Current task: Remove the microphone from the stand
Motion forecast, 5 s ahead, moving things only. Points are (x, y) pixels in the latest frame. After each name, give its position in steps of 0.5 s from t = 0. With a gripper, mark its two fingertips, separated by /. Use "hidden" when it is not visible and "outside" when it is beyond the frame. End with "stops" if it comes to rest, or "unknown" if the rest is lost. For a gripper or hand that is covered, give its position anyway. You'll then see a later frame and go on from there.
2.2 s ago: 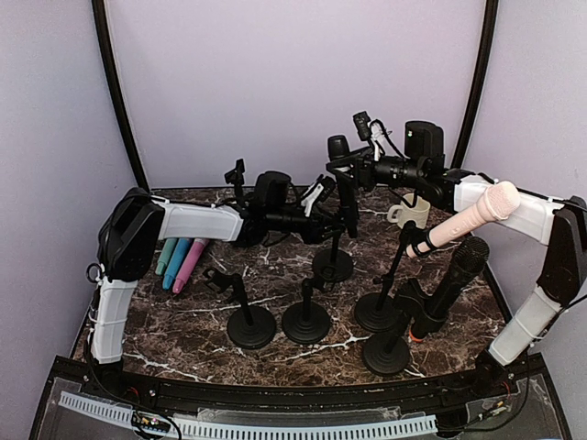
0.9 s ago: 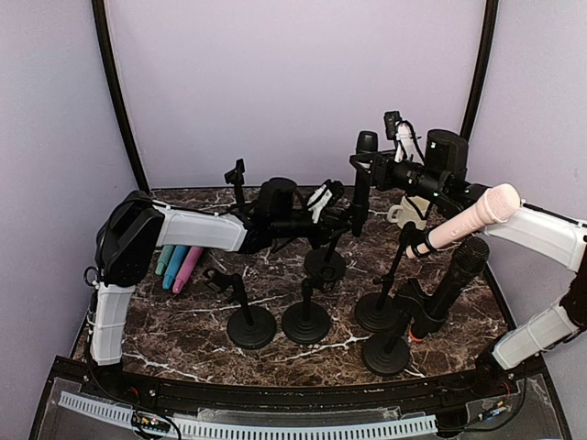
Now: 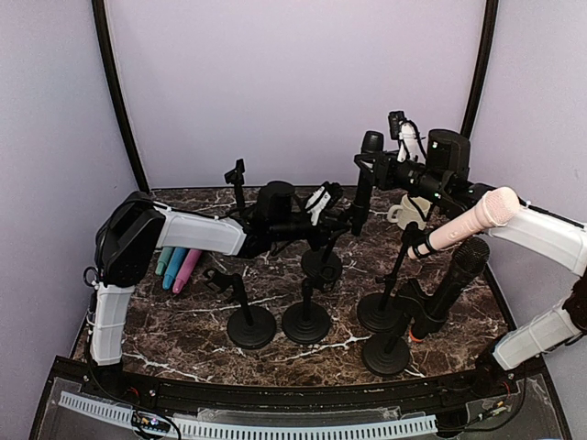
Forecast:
black microphone with white band: (366, 181) (368, 178) (370, 175) (410, 100) (413, 114) (406, 120) (399, 127) (388, 135) (387, 143) (377, 147) (309, 156)
robot's left gripper: (342, 221)/(346, 228) (342, 218)/(346, 225) (342, 218)/(347, 225) (337, 221)/(342, 227) (333, 222)/(338, 227) (315, 229)/(330, 244) (307, 169)/(326, 184) (374, 159)/(392, 169) (384, 167)/(398, 174) (390, 170)/(397, 175) (309, 153)/(318, 156)
robot's right gripper: (359, 156)/(371, 155) (363, 150)/(375, 150) (366, 147)/(378, 148) (423, 57)/(434, 62) (413, 86)/(425, 91) (408, 93)/(419, 97) (396, 96)/(404, 96) (382, 109)/(382, 107) (381, 116)/(382, 112) (382, 117)/(383, 114) (398, 102)/(412, 100)

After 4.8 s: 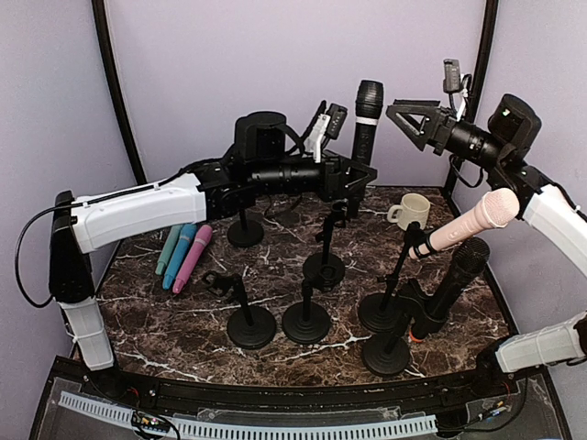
black microphone with white band: (363, 147) (244, 168) (208, 227) (209, 250) (208, 261) stops
robot's left gripper: (365, 169)/(373, 173) (232, 173)/(243, 175) (200, 255)/(211, 256) (203, 267)/(214, 268) (201, 269)/(213, 272) (198, 268)/(214, 271) (191, 217)/(211, 221) (289, 186)/(303, 204) (378, 223)/(384, 239) (396, 242)/(400, 256) (403, 252)/(406, 263)
robot's right gripper: (389, 111)/(395, 105) (410, 108)/(431, 111) (425, 128)/(451, 134) (426, 142)/(451, 148) (428, 148)/(454, 154) (429, 150)/(456, 157) (440, 162)/(470, 169) (443, 184)/(472, 195) (446, 175)/(471, 188) stops

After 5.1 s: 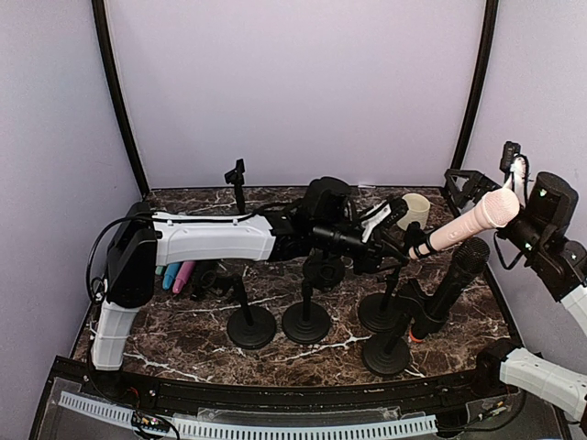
pale pink microphone: (470, 222) (471, 209) (465, 165) (445, 107) (380, 81) (316, 54) (298, 102) (309, 142) (319, 153) stops
black telescopic microphone stand: (387, 289) (390, 286) (387, 253) (371, 206) (319, 193) (267, 179) (257, 218) (274, 247) (283, 251) stops
robot's left gripper: (405, 255)/(407, 264) (408, 253)/(409, 256) (415, 218)/(417, 222) (380, 155)/(384, 158) (334, 89)/(338, 91) (271, 125)/(275, 126) (254, 177)/(257, 179) (273, 203)/(276, 205) (286, 209)/(287, 211) stops
robot's right gripper: (448, 172)/(473, 185) (449, 173)/(474, 186) (452, 171)/(477, 185) (453, 172)/(478, 186) (451, 173)/(476, 186) (444, 168)/(470, 179) (412, 150)/(434, 151) (382, 132)/(396, 128) (342, 135)/(359, 128) (319, 124)/(338, 118) (317, 120)/(338, 116)

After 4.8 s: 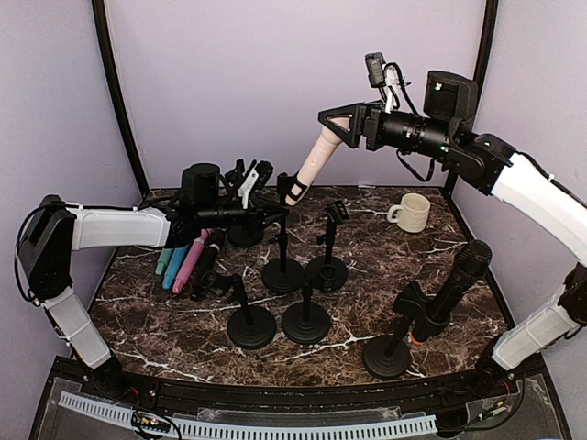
pale pink microphone: (319, 153) (319, 153) (320, 153) (320, 153) (320, 153) (320, 153) (321, 154) (325, 157) (326, 158) (328, 161) (334, 164)
robot's left gripper: (286, 209)/(287, 212) (285, 209)/(287, 212) (268, 199)/(281, 216) (264, 223)/(278, 242) (266, 235)/(278, 252) (271, 238)/(276, 246) (274, 241)/(277, 244) (277, 245)/(279, 246) (279, 248)/(280, 248) (278, 254)/(282, 251) (277, 256)/(284, 252)
robot's right gripper: (320, 117)/(339, 114) (318, 121)/(336, 119) (321, 122)/(334, 120) (321, 123)/(334, 120) (321, 123)/(335, 120) (321, 123)/(334, 120) (322, 124)/(336, 121) (322, 128)/(335, 123) (323, 128)/(336, 123) (323, 131)/(341, 123) (330, 135)/(358, 125)

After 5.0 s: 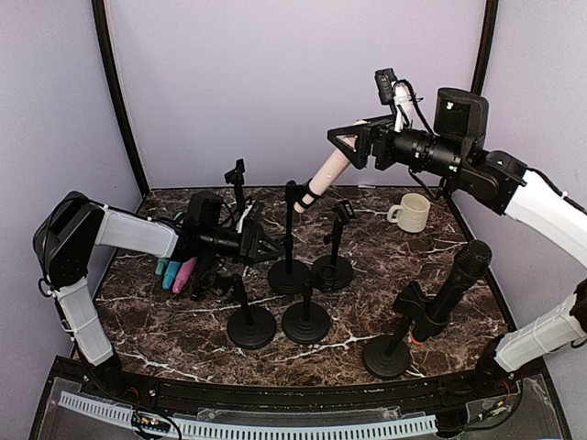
robot's left gripper: (277, 256)/(284, 252) (278, 246)/(282, 244) (280, 244)/(281, 242) (280, 248)/(280, 246) (279, 250)/(280, 247) (263, 248)/(271, 237) (266, 215)/(282, 226) (270, 236)/(287, 257) (269, 240)/(284, 258) (272, 243)/(279, 252) (276, 246)/(283, 253)
robot's right gripper: (330, 135)/(358, 125) (332, 143)/(361, 133) (333, 148)/(358, 139) (333, 152)/(356, 144) (333, 151)/(356, 143) (335, 155)/(360, 145) (338, 149)/(367, 140) stops

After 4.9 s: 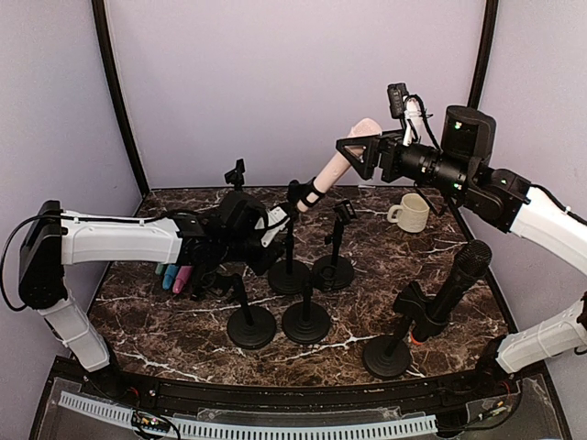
pale pink microphone: (340, 163) (340, 163) (338, 163) (338, 163) (336, 161) (330, 157) (342, 166) (330, 188) (323, 198) stops
black telescopic microphone stand: (291, 255) (291, 255) (289, 256) (289, 256) (289, 255) (289, 254) (292, 257) (290, 263) (288, 267) stops
robot's left gripper: (275, 246)/(282, 253) (276, 248)/(283, 253) (274, 247)/(283, 252) (274, 232)/(289, 246) (272, 242)/(286, 256) (276, 246)/(280, 249) (280, 249)/(283, 252) (276, 250)/(279, 251) (276, 253)/(277, 252) (264, 227)/(276, 231) (276, 216)/(285, 232)
robot's right gripper: (338, 145)/(367, 138) (338, 146)/(365, 139) (336, 147)/(363, 140) (337, 147)/(364, 140) (338, 146)/(366, 139) (338, 148)/(366, 140) (339, 146)/(367, 139) (342, 141)/(370, 136) (342, 141)/(369, 136) (325, 156)/(355, 152) (316, 168)/(345, 167)

